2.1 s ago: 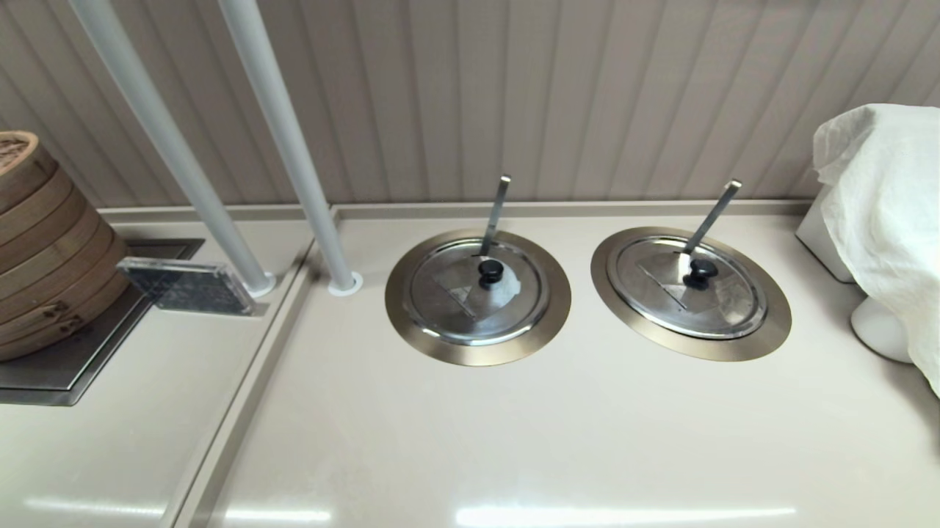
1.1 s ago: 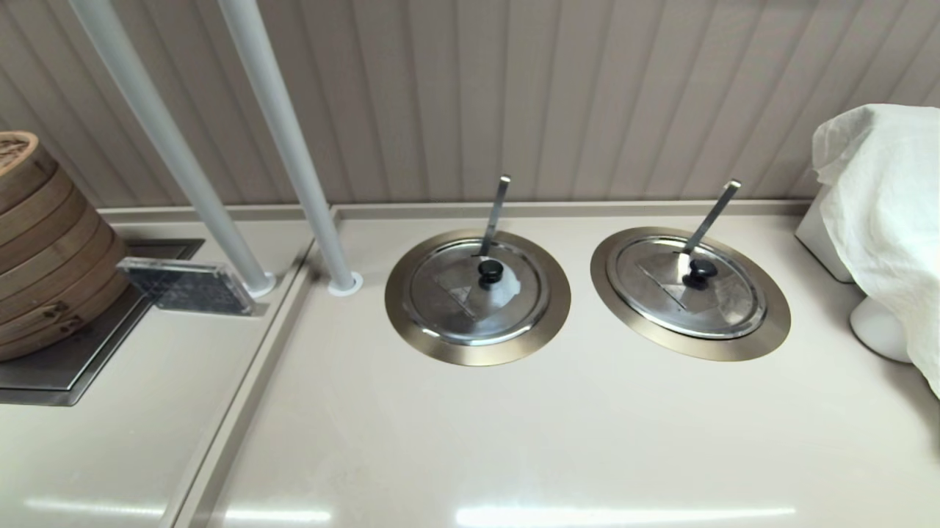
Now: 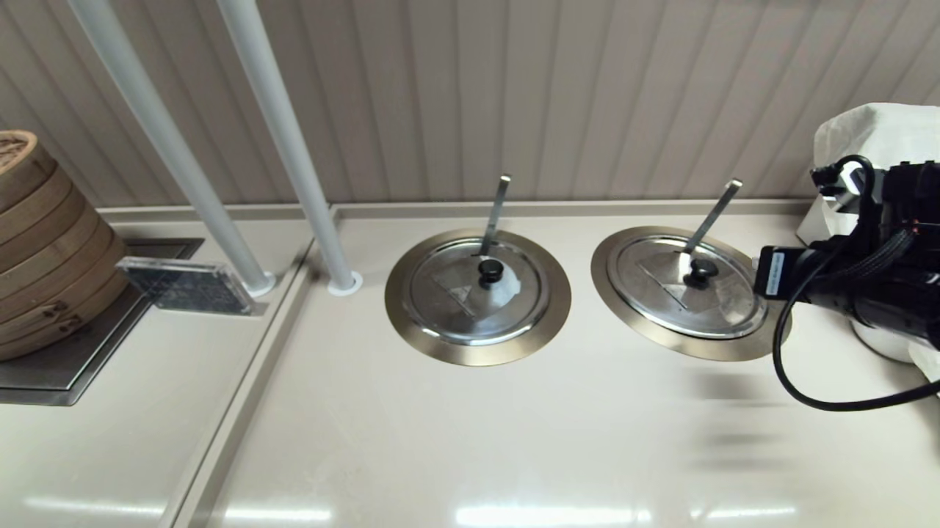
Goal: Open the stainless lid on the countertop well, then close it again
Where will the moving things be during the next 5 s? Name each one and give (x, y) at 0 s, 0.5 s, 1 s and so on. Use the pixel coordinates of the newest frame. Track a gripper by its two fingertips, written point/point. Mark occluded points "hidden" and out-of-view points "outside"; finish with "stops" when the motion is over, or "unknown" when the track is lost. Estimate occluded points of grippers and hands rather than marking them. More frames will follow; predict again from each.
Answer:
robot's right gripper: (781, 259)/(783, 259) (767, 217)/(768, 217) (763, 249)/(767, 249) (744, 237)/(793, 243) (714, 246)/(769, 257) (704, 252)/(757, 263) (697, 247)/(747, 259) (693, 253)/(742, 265) (683, 256)/(732, 267) (684, 251)/(733, 263) (680, 240)/(730, 253)

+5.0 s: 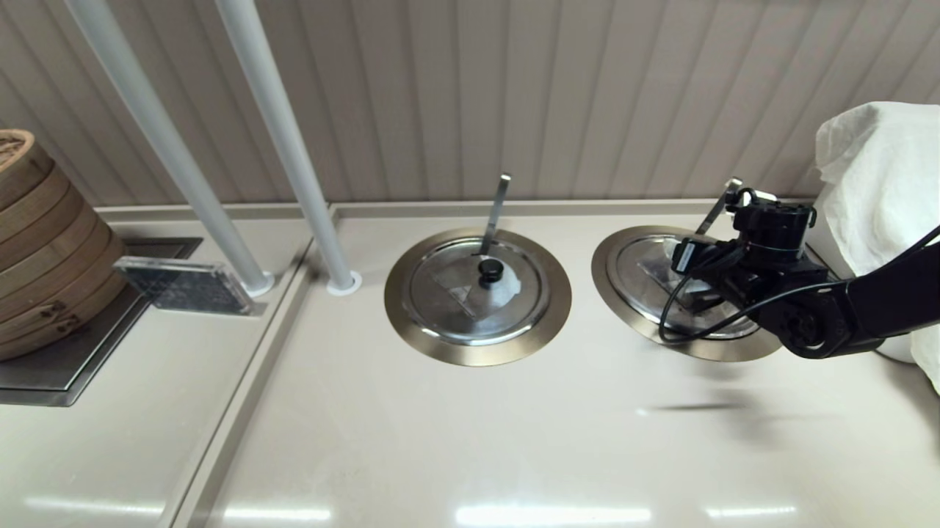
robot's right gripper: (680, 240)/(730, 253) (664, 236)/(716, 247) (648, 225)/(703, 234) (627, 234)/(684, 241) (683, 223)/(735, 234) (685, 262)/(732, 263) (698, 262)/(744, 261) (698, 262)/(743, 265) (690, 266)/(734, 269) (686, 262)/(730, 266) (687, 251)/(732, 255)

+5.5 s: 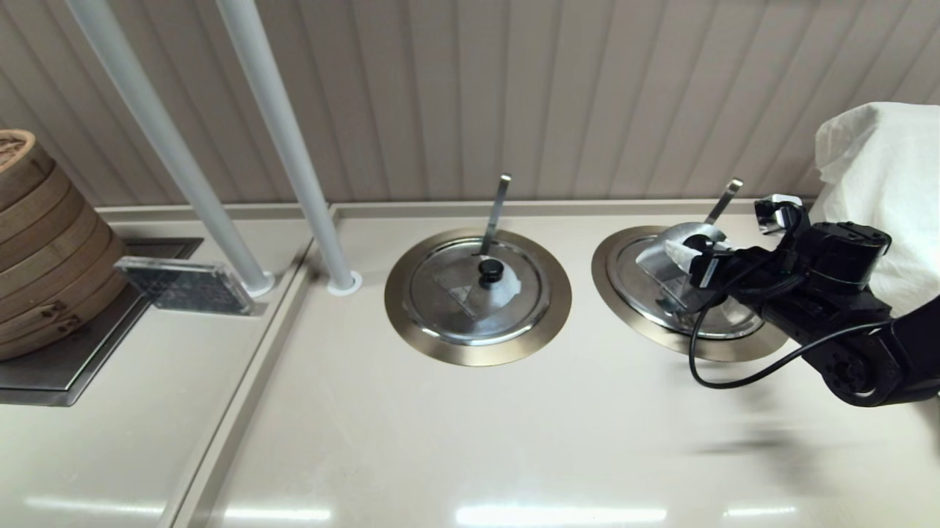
metal ladle: (708, 224) (708, 224) (708, 224) (708, 224) (708, 224) (706, 228) (705, 230) (705, 230) (705, 230) (701, 234) (696, 240)
robot's right gripper: (681, 241)/(727, 245) (676, 241)/(722, 244) (670, 243)/(716, 246) (663, 244)/(709, 245) (654, 249)/(700, 249) (649, 248)/(697, 246) (686, 217)/(738, 222) (710, 195)/(764, 201) (702, 213)/(752, 222) (694, 212)/(741, 222) (688, 217)/(733, 228)

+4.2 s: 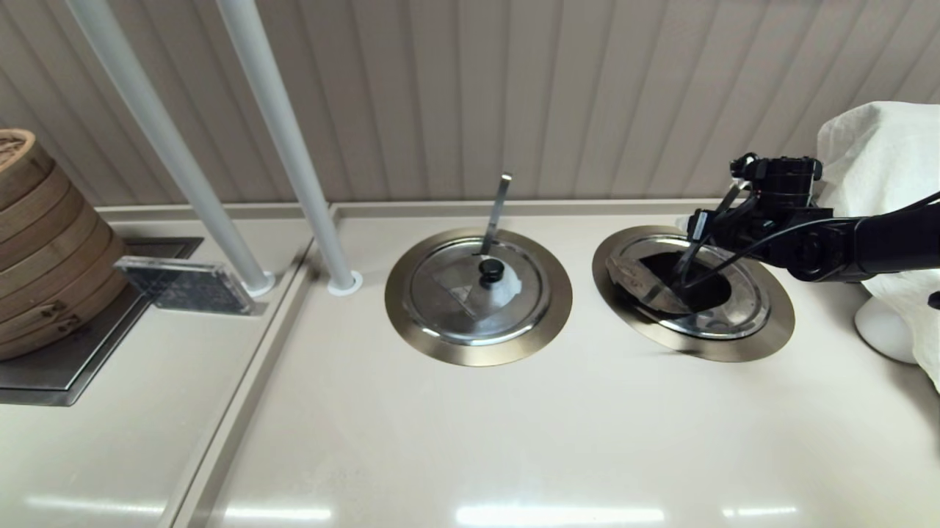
metal ladle: (705, 230) (699, 236) (693, 242) (694, 238) (705, 230) (718, 223) (730, 225) (743, 226) (745, 222) stops
robot's right gripper: (698, 218)/(747, 227) (692, 214)/(738, 224) (687, 221)/(730, 232) (698, 217)/(723, 225) (710, 221)/(711, 221) (730, 206)/(731, 206) (746, 199)/(747, 199) (753, 208)/(754, 208) (756, 201)/(758, 201) (742, 194)/(743, 195) (755, 199)/(756, 199)

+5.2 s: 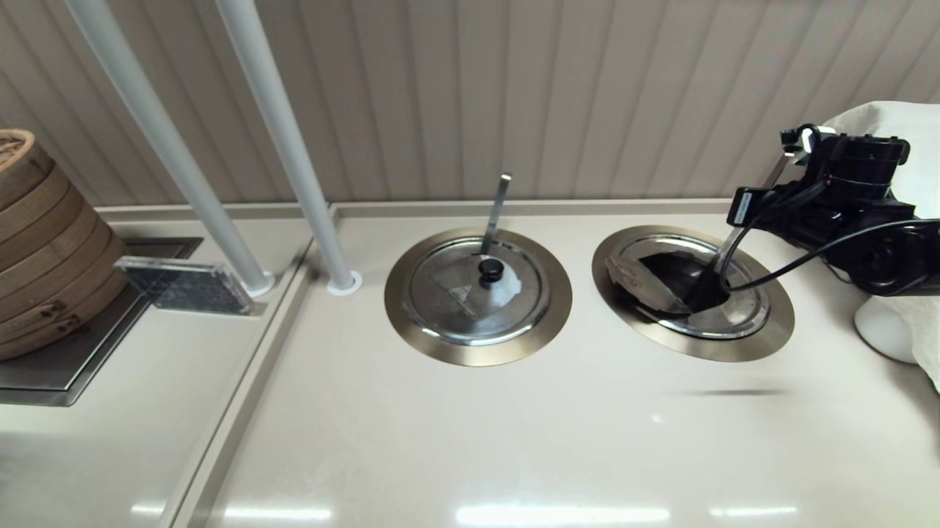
metal ladle: (748, 219) (740, 222) (750, 221) (736, 220) (742, 219) (752, 220) (731, 227) (711, 230) stops
robot's right gripper: (754, 193)/(756, 194) (740, 198)/(741, 198) (762, 208)/(764, 208) (748, 197)/(749, 197) (751, 200)/(752, 200) (753, 203)/(754, 203) (726, 212)/(737, 213) (710, 207)/(755, 214) (704, 202)/(764, 209) (717, 241)/(791, 228) (688, 352)/(753, 301)

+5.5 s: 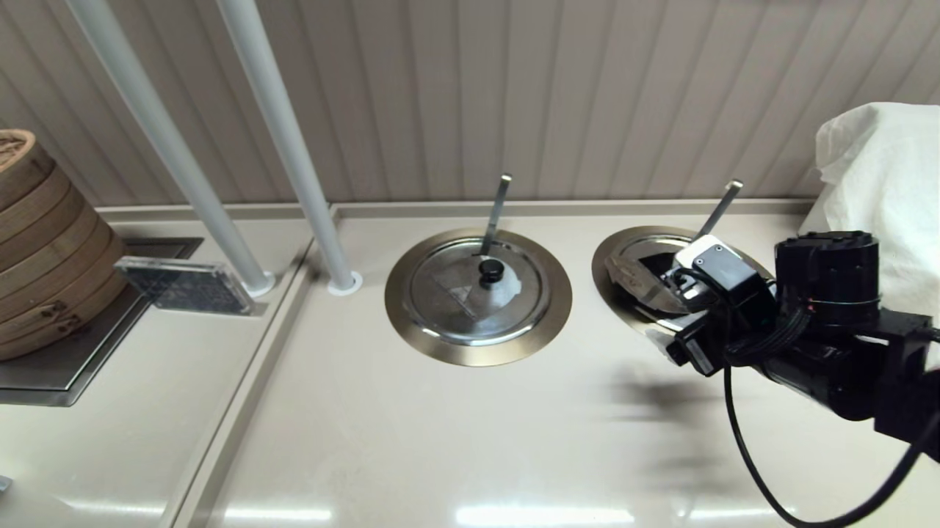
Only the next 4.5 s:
metal ladle: (705, 230) (705, 230) (705, 230) (705, 230) (705, 230) (709, 230) (718, 230) stops
robot's right gripper: (671, 327)/(741, 281) (656, 329)/(723, 287) (656, 314)/(725, 277) (655, 308)/(724, 273) (661, 298)/(730, 266) (689, 271)/(765, 243) (744, 231)/(832, 208) (706, 223)/(793, 209) (709, 223)/(760, 218) (844, 194)/(845, 194)

